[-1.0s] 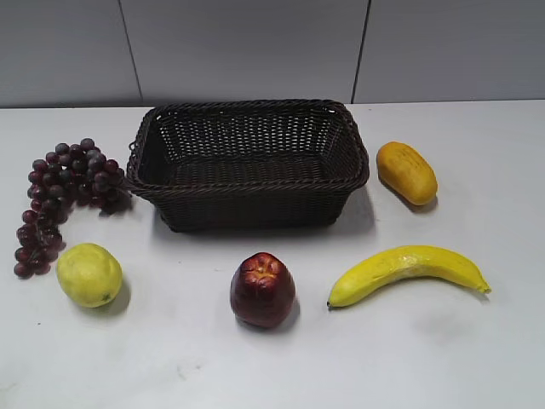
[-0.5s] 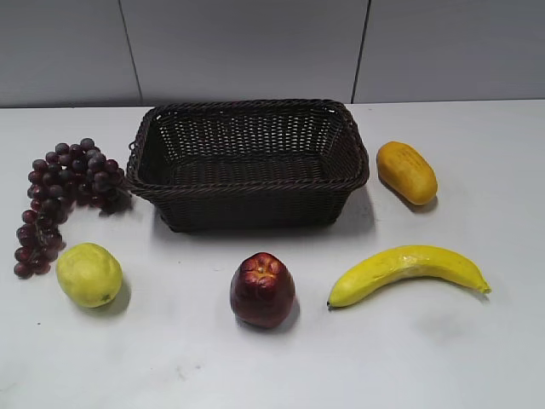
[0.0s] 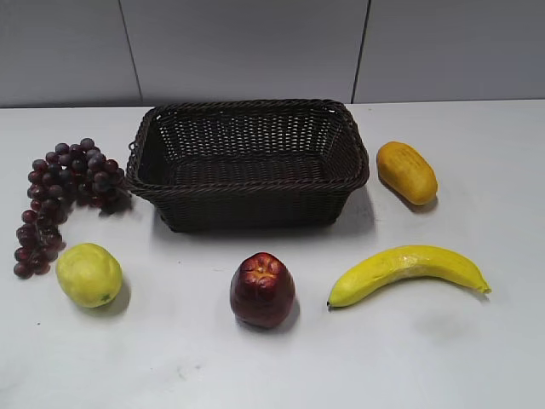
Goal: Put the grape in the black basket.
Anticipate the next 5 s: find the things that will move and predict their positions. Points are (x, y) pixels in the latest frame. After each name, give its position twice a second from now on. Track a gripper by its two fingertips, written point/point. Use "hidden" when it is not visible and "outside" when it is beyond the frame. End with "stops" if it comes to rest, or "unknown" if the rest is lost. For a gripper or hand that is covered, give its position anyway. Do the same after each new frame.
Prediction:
bunch of purple grapes: (63, 195) (63, 195) (63, 195) (63, 195) (65, 196) (67, 166) (54, 36) (160, 36) (219, 119) (243, 145) (266, 152)
robot's left gripper: outside outside outside/(6, 185) (13, 167)/(63, 176) (39, 194)/(77, 202) (51, 185)/(68, 188) (39, 1)/(57, 5) outside (222, 110)/(236, 117) (213, 128)/(249, 145) (160, 73)/(200, 97)

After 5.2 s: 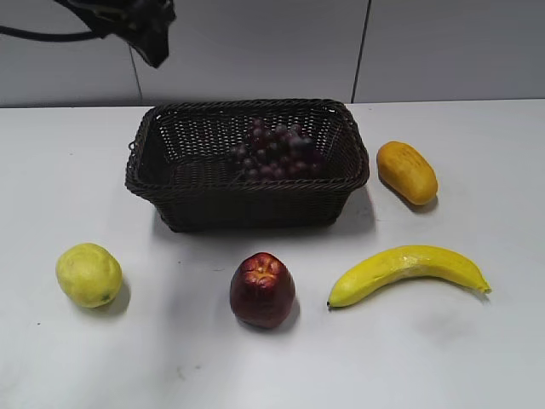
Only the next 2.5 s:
robot's left gripper: (119, 38)/(164, 66) outside/(27, 76) outside outside stops

